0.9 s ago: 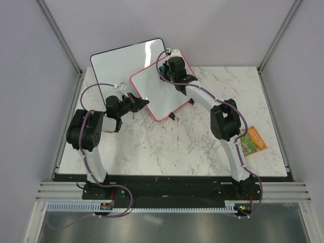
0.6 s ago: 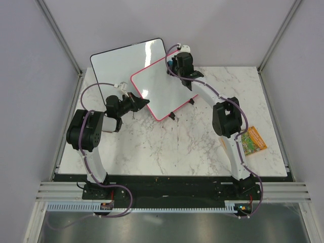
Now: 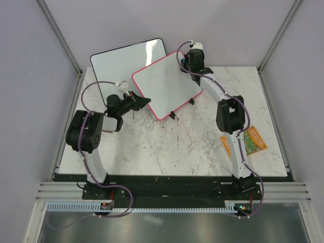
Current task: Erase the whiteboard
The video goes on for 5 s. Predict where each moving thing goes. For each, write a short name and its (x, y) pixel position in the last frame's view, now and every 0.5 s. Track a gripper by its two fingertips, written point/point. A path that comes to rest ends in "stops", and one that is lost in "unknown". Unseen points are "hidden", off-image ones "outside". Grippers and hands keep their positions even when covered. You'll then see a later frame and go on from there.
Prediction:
pink-framed whiteboard: (168, 85) (167, 85) (167, 86) (167, 85) (168, 84) (168, 84) (168, 85) (171, 84) (174, 83) (173, 84) (172, 85)
blue eraser: (184, 63) (176, 70) hidden (168, 66) (183, 63) (186, 66) hidden hidden hidden hidden hidden
robot's right gripper: (184, 67)/(184, 67) (176, 75)/(176, 75) (157, 81)/(158, 81) (168, 71)/(168, 71) (184, 67)/(184, 67) (184, 79)/(184, 79) (169, 90)/(169, 90) (164, 111)/(164, 111) (174, 110)/(174, 110) (185, 128)/(185, 128) (187, 136)/(193, 134)

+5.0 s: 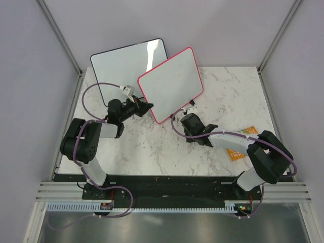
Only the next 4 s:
pink-framed whiteboard: (172, 85) (172, 85) (168, 87) (168, 87) (168, 87) (167, 86) (168, 90) stops
robot's left gripper: (153, 105)/(153, 105) (152, 104)/(153, 104) (151, 107)/(153, 108) (151, 109)/(155, 110) (149, 114)/(153, 115) (145, 120)/(150, 121) (133, 114)/(139, 115) (131, 117)/(144, 118) (132, 113)/(145, 115)
robot's right gripper: (187, 136)/(192, 135) (183, 132)/(197, 129) (178, 126)/(191, 123) (172, 126)/(184, 122) (171, 120)/(182, 117) (161, 125)/(171, 119) (149, 130)/(158, 123) (158, 131)/(170, 121) (195, 110)/(214, 108)

